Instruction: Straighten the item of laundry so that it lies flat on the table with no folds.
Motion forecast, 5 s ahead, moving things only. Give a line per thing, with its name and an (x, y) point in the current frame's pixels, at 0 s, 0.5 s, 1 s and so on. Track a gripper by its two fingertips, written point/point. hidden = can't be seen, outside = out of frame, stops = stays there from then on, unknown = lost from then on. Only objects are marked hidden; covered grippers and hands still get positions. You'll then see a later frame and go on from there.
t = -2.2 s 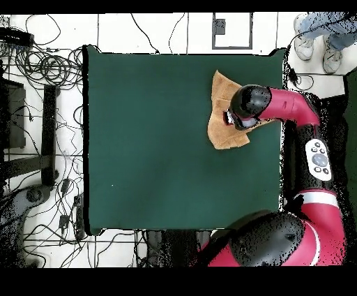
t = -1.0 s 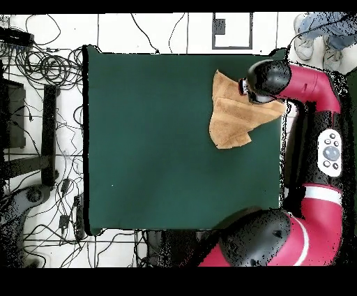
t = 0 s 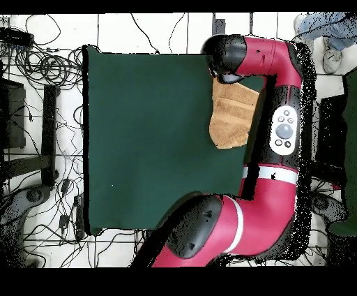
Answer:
gripper: (223, 68)/(235, 65) (224, 91)/(236, 89) (218, 97)/(229, 95) (212, 98)/(224, 96) (213, 101)/(223, 100) (217, 101)/(227, 99) (216, 100)/(227, 98) (215, 99)/(225, 98) (215, 99)/(226, 97) (217, 99)/(228, 97) (222, 98)/(222, 98)

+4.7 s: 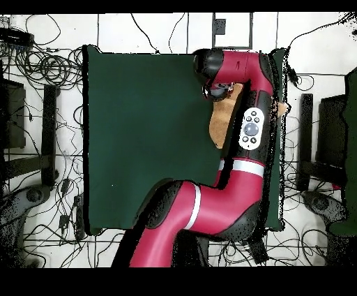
orange towel: (239, 112) (240, 112) (240, 112) (242, 112) (234, 101) (212, 82) (192, 67) (196, 72) (201, 80) (208, 98) (216, 112)
gripper: (218, 99)/(227, 97) (223, 99)/(223, 99) (224, 99)/(224, 99) (228, 100)/(228, 100) (229, 93)/(229, 93) (213, 65)/(213, 65) (210, 39)/(210, 39) (216, 42)/(216, 42) (216, 54)/(216, 54) (220, 71)/(220, 71) (233, 88)/(233, 88)

